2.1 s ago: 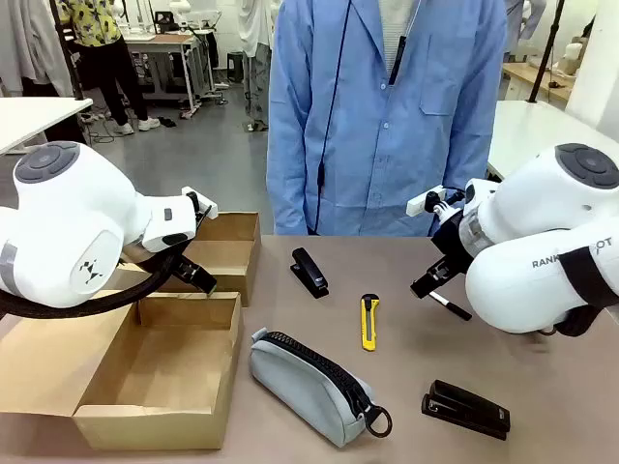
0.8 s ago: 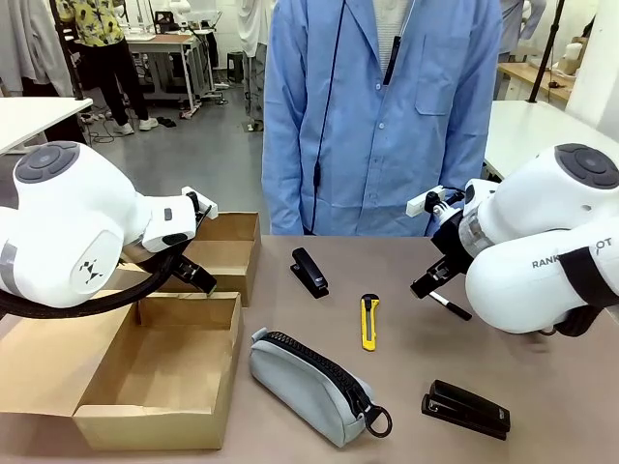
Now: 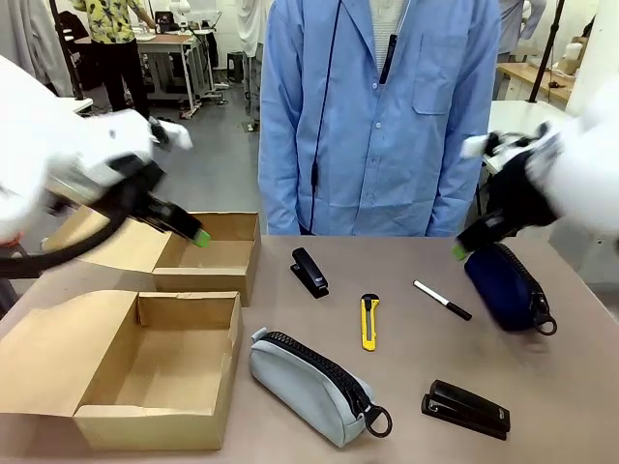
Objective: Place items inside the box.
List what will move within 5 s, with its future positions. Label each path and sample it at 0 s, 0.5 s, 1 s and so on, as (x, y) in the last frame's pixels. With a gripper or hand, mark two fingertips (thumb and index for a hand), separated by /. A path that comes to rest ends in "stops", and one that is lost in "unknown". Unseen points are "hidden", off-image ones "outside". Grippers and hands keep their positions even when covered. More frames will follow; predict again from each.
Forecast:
navy blue pencil case: (509, 287) (509, 287) (509, 287) (509, 287) (509, 287) (505, 282) (460, 265) (361, 245) (263, 225) (202, 223) (198, 249)
hand on the left: outside outside outside outside outside outside outside outside outside (204, 216)/(182, 218) (202, 254)/(178, 260)
hand on the right: outside outside outside (412, 215)/(409, 227) (452, 253)/(467, 267) (501, 306)/(540, 324) (492, 284)/(521, 304) (456, 258)/(476, 273) (419, 232)/(430, 243) (398, 217)/(403, 224) outside
robot's left gripper: (202, 240)/(166, 226) outside outside outside stops
robot's right gripper: (499, 239)/(461, 252) outside outside outside outside outside outside outside outside outside (513, 325)/(499, 316)

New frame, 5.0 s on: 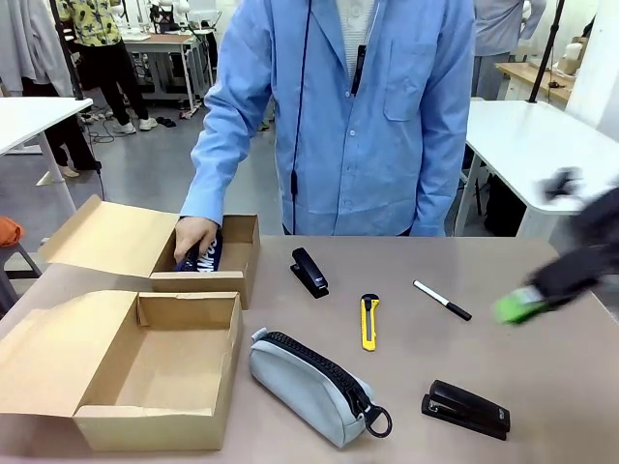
grey pencil case: (315, 387) (315, 387) (315, 387) (315, 387) (315, 387) (315, 387) (315, 388) (314, 390) (313, 392) (347, 409) (382, 414)
white marker with black cap: (442, 300) hidden hidden hidden hidden hidden hidden hidden hidden hidden (369, 208)
hand on the left: (202, 254)/(178, 260) outside outside outside outside outside outside outside outside (322, 222)/(315, 229) (349, 201)/(357, 223)
robot's right gripper: (513, 325)/(499, 316) (372, 397)/(341, 428) (364, 390)/(328, 429) (340, 354)/(300, 390) (334, 361)/(297, 398) (329, 368)/(292, 406) (313, 384)/(302, 395) (313, 385)/(305, 393) (310, 388)/(307, 390) (332, 422)/(329, 424) (381, 433)/(377, 435)

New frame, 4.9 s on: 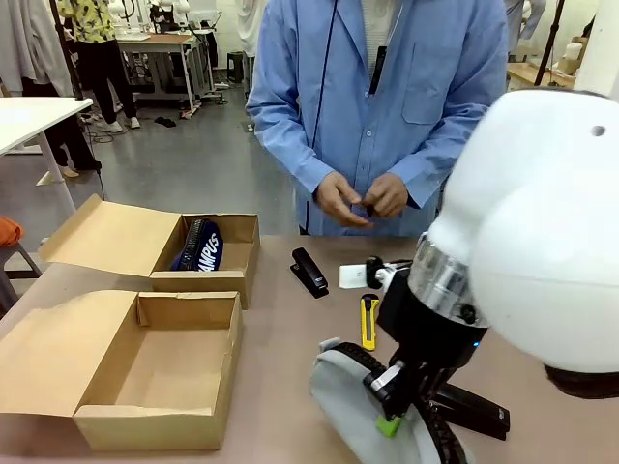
grey pencil case: (388, 413) (359, 420) (347, 414) (255, 367) (216, 342) (187, 338) (154, 352) (143, 364) (144, 369) (155, 368) (157, 368)
white marker with black cap: (369, 208) hidden (233, 237) hidden hidden hidden hidden hidden hidden hidden hidden
hand on the left: (360, 201)/(371, 225) (306, 200)/(302, 214) (217, 244)/(212, 255) (226, 244)/(208, 255) (267, 211)/(255, 224) outside outside outside outside outside outside
hand on the right: (366, 202)/(375, 212) (364, 204)/(362, 216) outside outside outside outside outside outside outside outside outside
robot's right gripper: (389, 429)/(385, 430) (361, 435)/(358, 437) (352, 427)/(348, 429) (232, 344)/(228, 342) (228, 339)/(224, 337) (199, 314)/(195, 311) (166, 332)/(162, 330) (143, 356)/(139, 354) (154, 360)/(150, 359) (171, 369)/(142, 360) (172, 367)/(135, 356)

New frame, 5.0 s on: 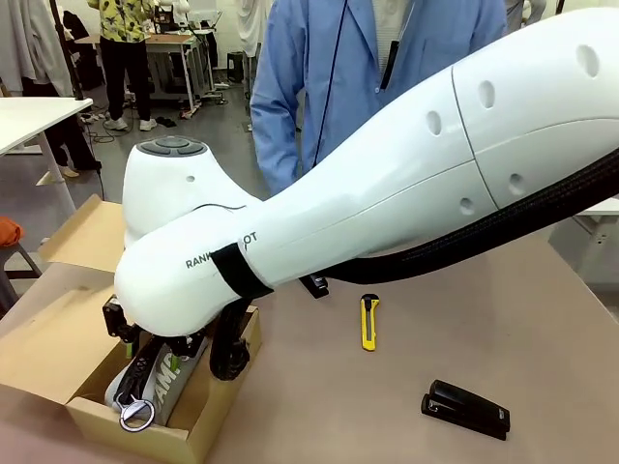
small black stapler: (309, 273) (309, 273) hidden hidden (224, 254) (242, 257) stops
hand on the left: outside (328, 251)/(318, 264) outside outside (234, 241)/(229, 254) (259, 213)/(230, 229) outside outside outside outside (339, 237)/(341, 248)
robot's right gripper: (172, 367)/(135, 356) (193, 371)/(122, 359) (237, 398)/(157, 387) (224, 383)/(148, 371) (330, 286)/(290, 233) (538, 262)/(550, 190) (597, 380)/(604, 312) (589, 342)/(606, 274) (589, 342)/(605, 274) (590, 348)/(604, 281) (582, 375)/(563, 346)

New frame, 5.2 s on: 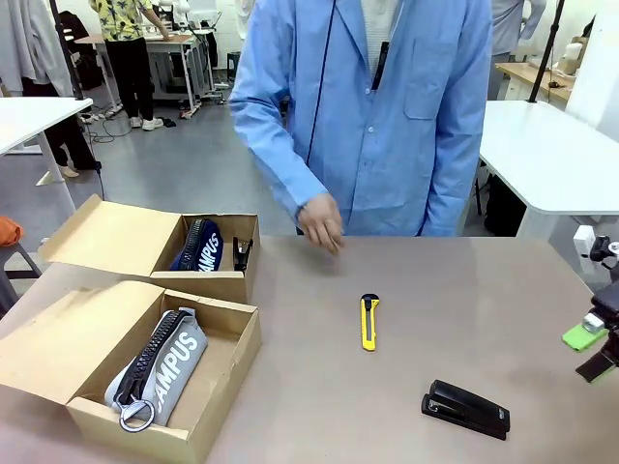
yellow utility knife: (368, 322) (368, 322) (343, 277) (264, 246) (231, 247) (242, 250) stops
hand on the left: (339, 237)/(341, 248) (379, 326)/(374, 355) (355, 280)/(353, 298) (270, 241)/(263, 259) (245, 231)/(237, 247) (279, 219)/(271, 229) outside outside outside outside outside
robot's right gripper: (585, 378)/(568, 346) (510, 348)/(507, 351) (599, 307)/(617, 312) (576, 310)/(587, 323) (491, 350)/(504, 386) (500, 339)/(510, 373) (475, 322)/(482, 358) (443, 336)/(443, 375) (455, 360)/(453, 401) (458, 385)/(457, 428) (460, 400)/(460, 431)

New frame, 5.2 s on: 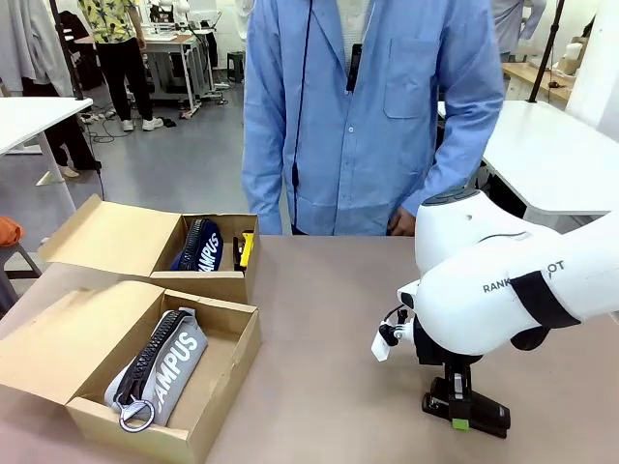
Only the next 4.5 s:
large black stapler: (466, 408) (472, 398) (477, 374) (466, 359) (457, 340) (453, 316) (435, 299) (363, 309) (291, 319) (180, 360)
small cardboard box with lid: (166, 252) (166, 252) (166, 252) (186, 243) (198, 244) (202, 252) (206, 258) stops
hand on the left: outside (189, 199)/(189, 213) (162, 190)/(167, 202) (164, 144)/(155, 171) (190, 145)/(176, 174) (225, 183)/(213, 200) (253, 214)/(244, 221) outside outside outside
hand on the right: (390, 227)/(394, 235) (244, 208)/(232, 228) (120, 217)/(105, 253) (131, 190)/(109, 233) (170, 198)/(152, 233) (208, 237)/(205, 258) (238, 269)/(247, 277) outside outside outside
robot's right gripper: (460, 415)/(460, 420) (463, 405)/(463, 423) (474, 377)/(467, 387) (466, 352)/(454, 357) (349, 363)/(331, 363) (374, 325)/(355, 317) (445, 301)/(427, 289) (437, 308)/(419, 296) (305, 322)/(283, 310) (187, 357)/(162, 349)

